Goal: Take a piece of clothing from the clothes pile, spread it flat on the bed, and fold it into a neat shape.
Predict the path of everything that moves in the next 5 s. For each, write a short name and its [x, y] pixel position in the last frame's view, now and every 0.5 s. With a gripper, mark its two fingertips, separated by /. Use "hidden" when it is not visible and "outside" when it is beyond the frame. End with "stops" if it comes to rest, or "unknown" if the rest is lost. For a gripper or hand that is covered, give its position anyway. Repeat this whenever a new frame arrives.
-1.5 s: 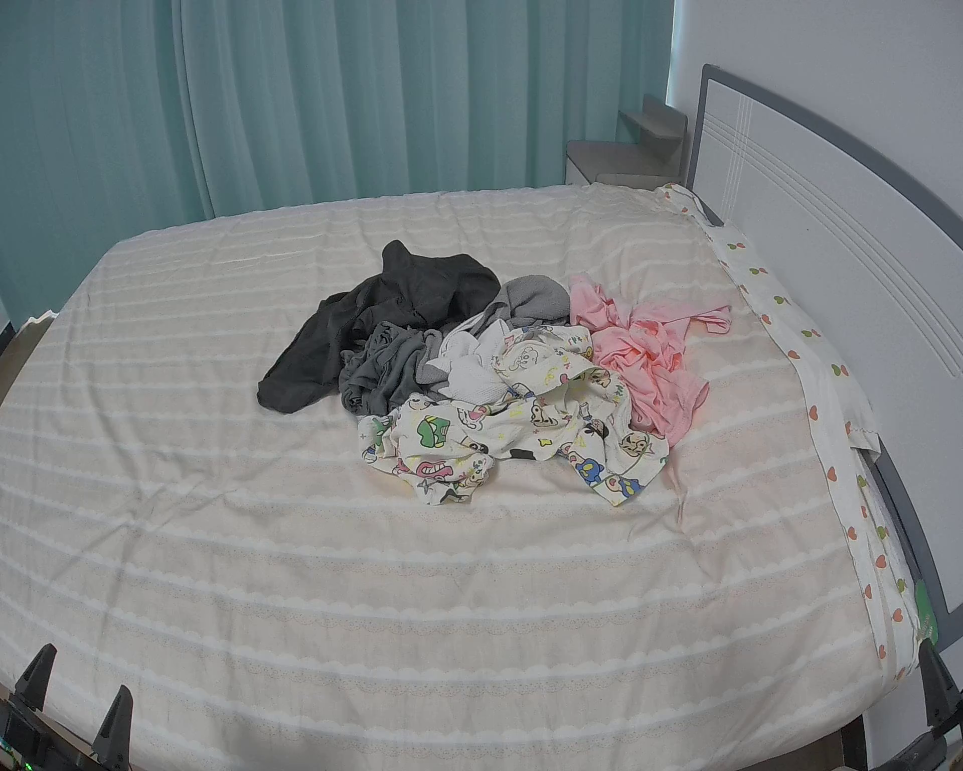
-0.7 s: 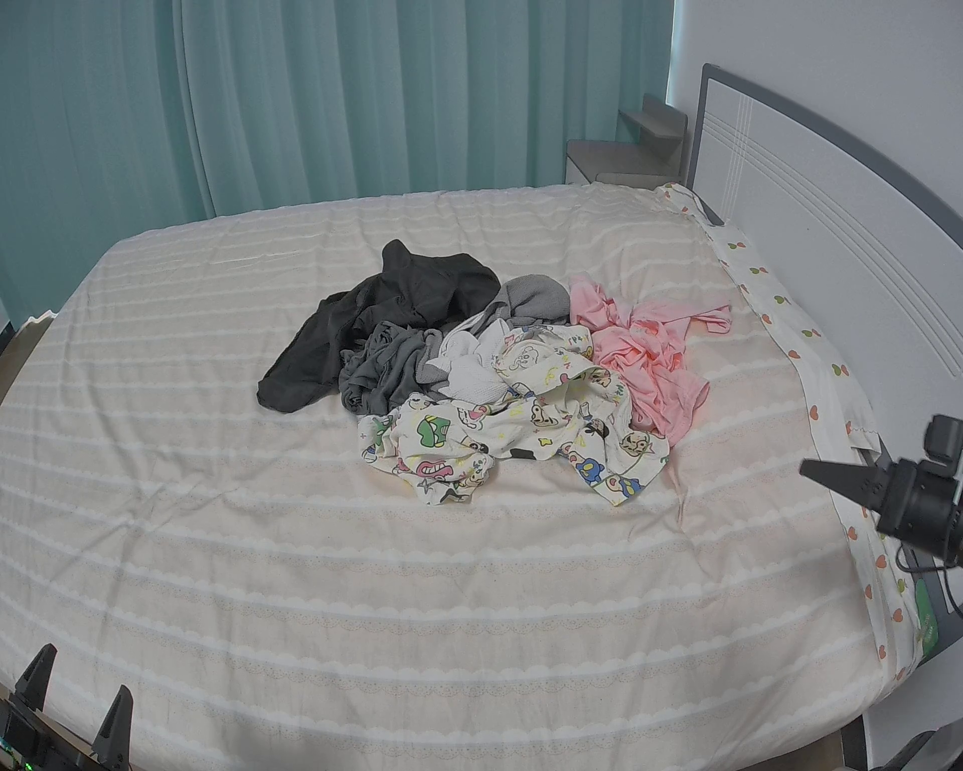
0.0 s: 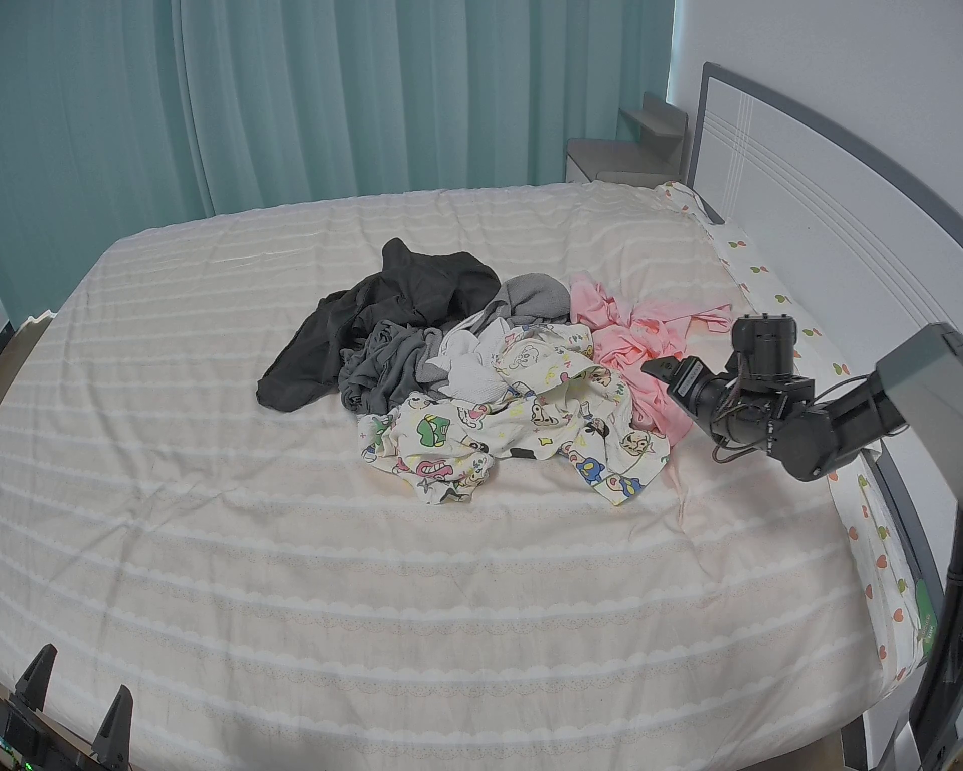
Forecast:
cartoon-print pajama shirt: [519, 423] [519, 423] [519, 423] [519, 423] [519, 423] [525, 427] [559, 426] [636, 420] [669, 370] [650, 346] [622, 325]
robot's left gripper: [52, 651]/[120, 691] [52, 652]/[120, 691] [52, 652]/[120, 691] [52, 652]/[119, 690] [52, 651]/[119, 690] [51, 651]/[120, 691] [54, 648]/[123, 691] [31, 544]/[72, 632] [215, 601]/[266, 688] [340, 593]/[403, 670] [423, 583]/[518, 631]
robot's right gripper: [645, 365]/[689, 409] [639, 394]/[683, 433] [615, 410]/[663, 442] [602, 419]/[634, 433] [617, 435]/[620, 436] [635, 437]/[637, 438] [697, 368]/[698, 370] [747, 219]/[747, 223] [759, 42]/[758, 50] outside outside

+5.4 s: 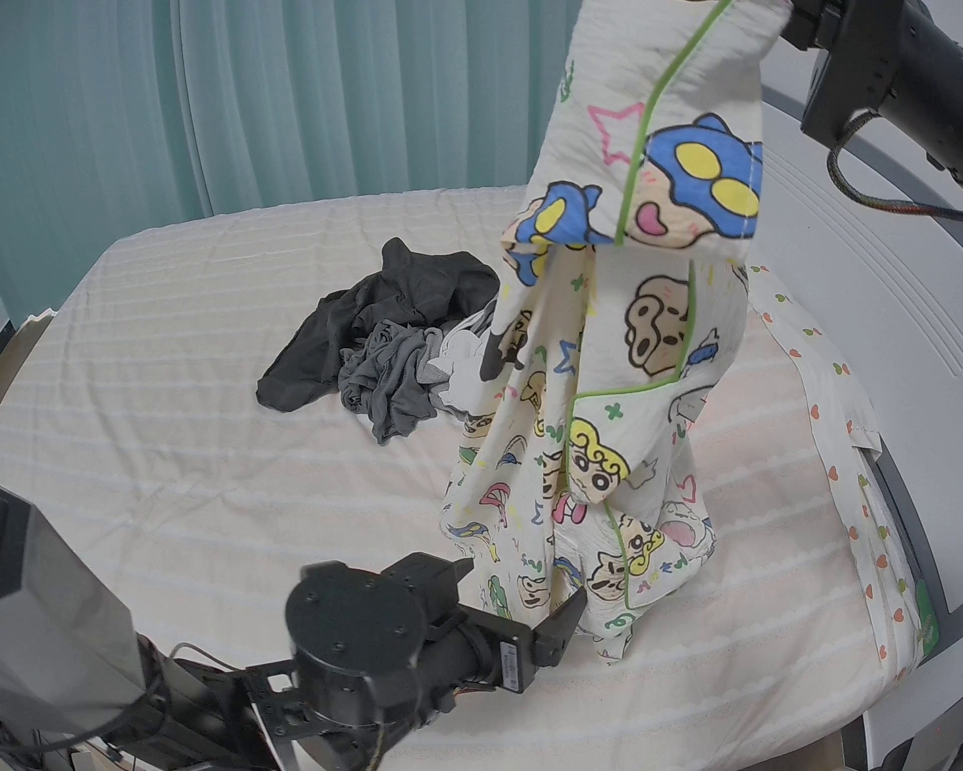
robot's left gripper: [467, 560]/[575, 586] [463, 563]/[567, 580] [423, 581]/[523, 601] [408, 588]/[509, 612] [434, 642]/[526, 688] [470, 604]/[566, 641] [478, 588]/[579, 616] [516, 578]/[618, 596] [478, 578]/[573, 595] [482, 555]/[576, 567] [473, 540]/[556, 547]

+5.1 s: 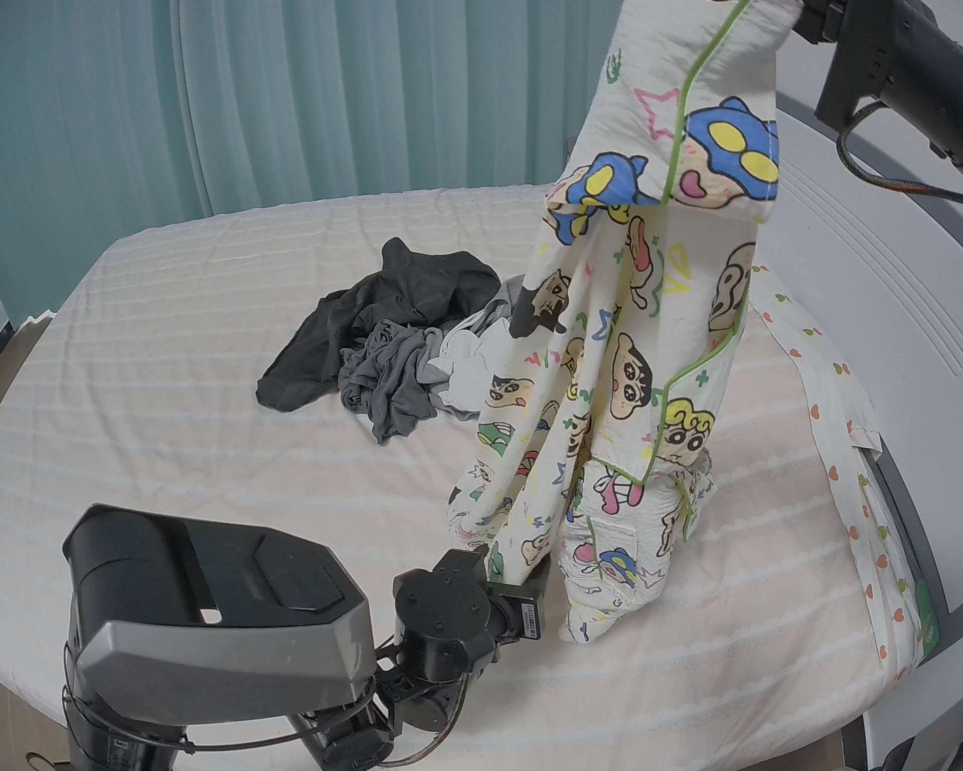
cartoon-print pajama shirt: [626, 319] [647, 331] [670, 422] [602, 407] [579, 349] [578, 401] [574, 396] [555, 403] [540, 404] [529, 420] [513, 414]
robot's left gripper: [483, 543]/[542, 548] [470, 526]/[474, 526] [371, 402]/[376, 401] [249, 192]/[254, 190] [191, 169]/[195, 167] [191, 260]/[195, 259] [178, 274]/[182, 273] [152, 268]/[156, 266] [145, 271]/[149, 270] [132, 279]/[136, 277] [107, 268]/[110, 266]
robot's right gripper: outside outside [833, 66]/[833, 72] [891, 129]/[891, 135] [921, 69]/[921, 75] [936, 65]/[936, 71] [950, 77]/[950, 83] [946, 75]/[945, 81] [926, 82]/[925, 88] [904, 88]/[903, 94] [887, 80]/[886, 86]

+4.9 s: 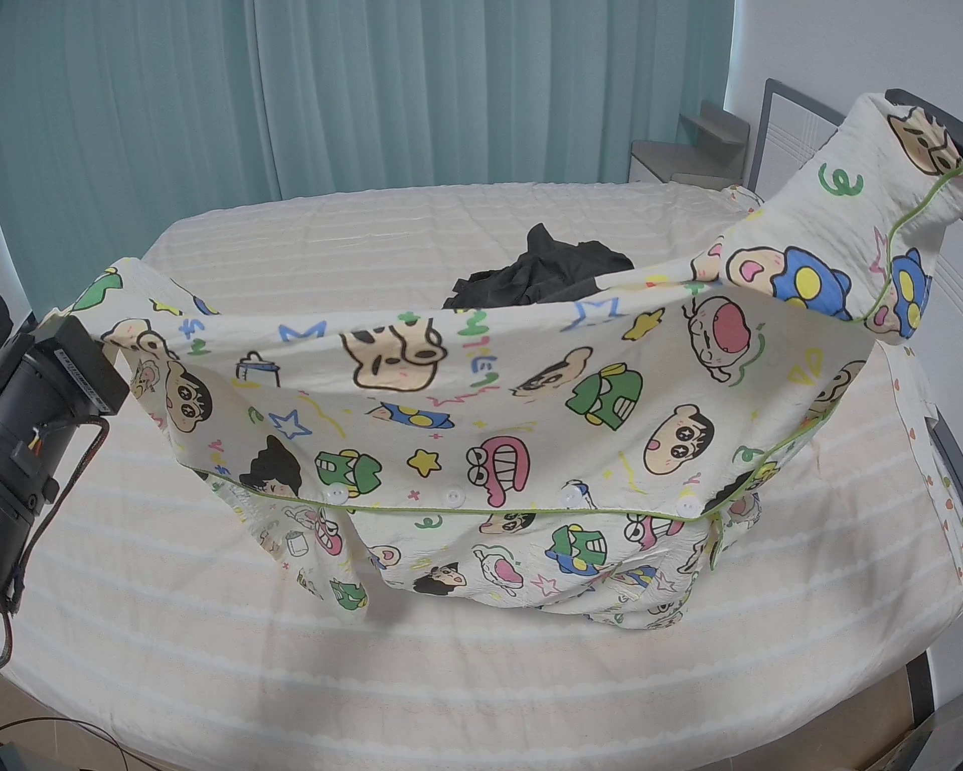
cartoon-print pajama shirt: [515, 414] [504, 416] [497, 414] [498, 422] [511, 429] [540, 467] [546, 503] [519, 530] [489, 547] [463, 557] [455, 563]
robot's left gripper: [111, 270]/[115, 268] [95, 264]/[98, 262] [79, 256]/[82, 254] [73, 259]/[76, 257] [72, 290]/[74, 288] [59, 287]/[61, 286] [113, 404]/[117, 404] [163, 424]/[167, 424] [207, 383]/[211, 383] [240, 412]/[243, 411] [224, 411]/[227, 411]
robot's right gripper: [889, 81]/[888, 88] [883, 76]/[882, 83] [883, 69]/[882, 76] [892, 77]/[891, 84] [942, 112]/[940, 117] outside [937, 183]/[935, 188] [835, 224]/[835, 228] [738, 243]/[740, 246] [661, 318]/[664, 320] [608, 361]/[611, 363]

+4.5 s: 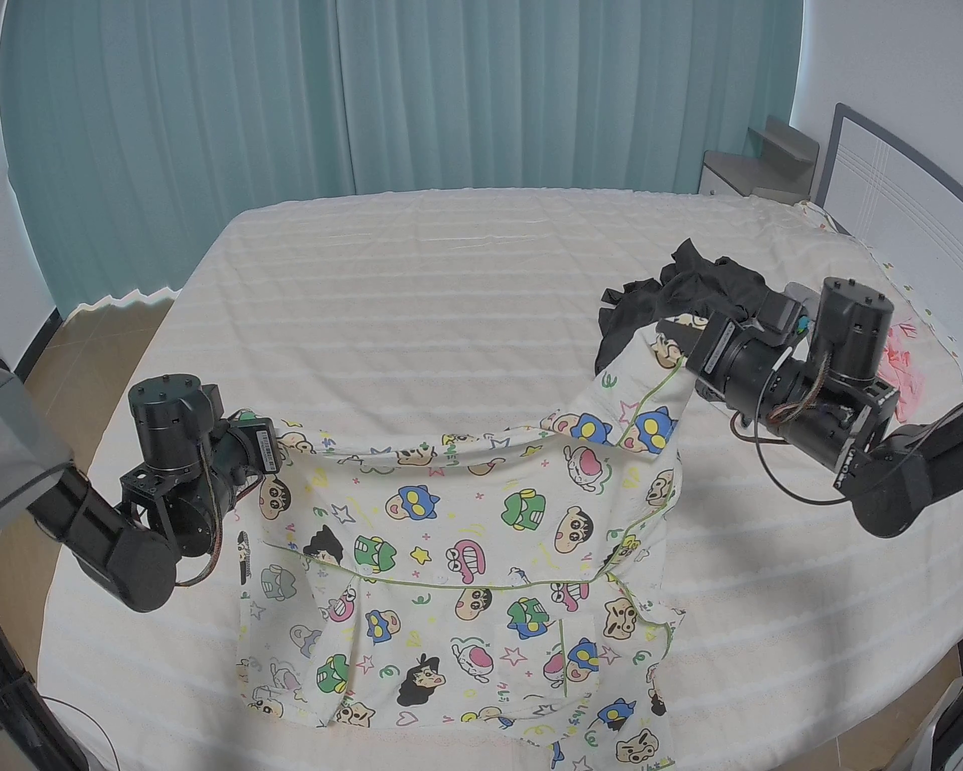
cartoon-print pajama shirt: [463, 557] [455, 563] [447, 570] [442, 572] stops
robot's left gripper: [240, 412]/[243, 411] [224, 411]/[227, 411] [210, 420]/[233, 417] [146, 421]/[200, 408] [159, 441]/[213, 428] [186, 434]/[228, 387] [192, 470]/[222, 405] [206, 536]/[225, 462] [209, 545]/[226, 467] stops
robot's right gripper: [661, 318]/[664, 320] [608, 361]/[611, 363] [548, 363]/[569, 375] [565, 359]/[615, 391] [611, 409]/[655, 447] [602, 471]/[646, 504] [578, 505]/[622, 534] [540, 506]/[585, 529] [517, 533]/[565, 554] [550, 502]/[595, 525] [529, 530]/[576, 550]

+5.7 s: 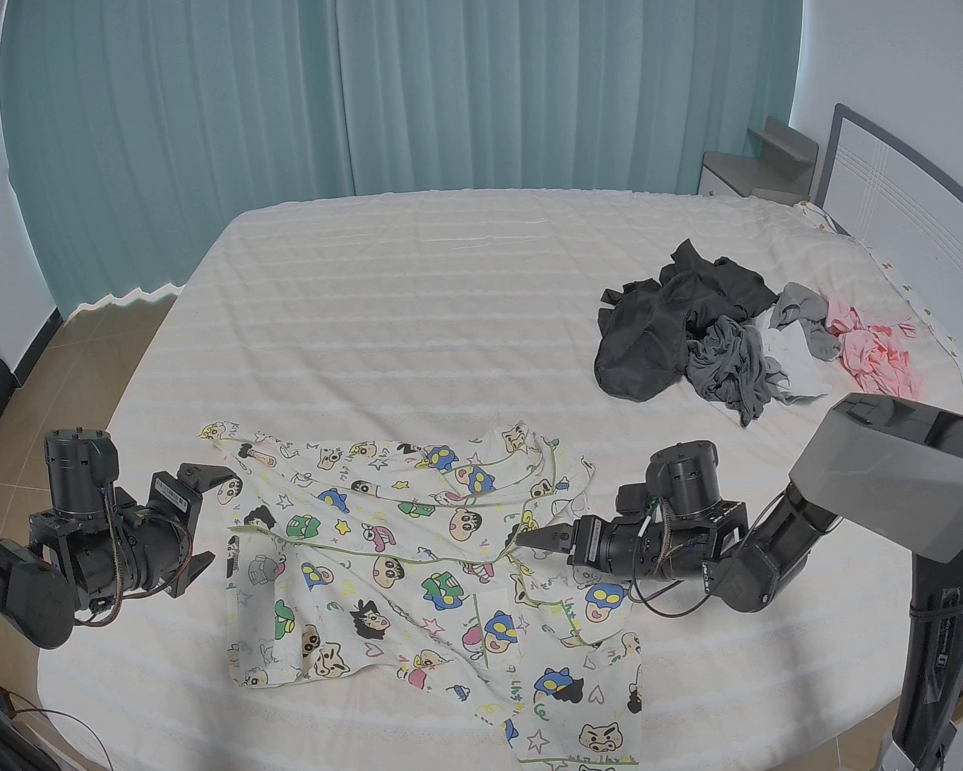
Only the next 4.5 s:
cartoon-print pajama shirt: [438, 571] [438, 571] [438, 571] [438, 571] [438, 571] [438, 571] [438, 571] [438, 571] [445, 572] [457, 575]
robot's left gripper: [208, 551]/[225, 474] [210, 554]/[228, 478] [214, 559]/[232, 483] [217, 562]/[235, 487] [219, 565]/[238, 489] stops
robot's right gripper: [519, 532]/[568, 553] [571, 505]/[613, 529] [571, 519]/[612, 543] [590, 538]/[592, 539] [617, 513]/[619, 514] [634, 504]/[636, 506] [588, 519]/[627, 546] [592, 543]/[598, 548] [606, 529]/[608, 530] [651, 511]/[653, 512]

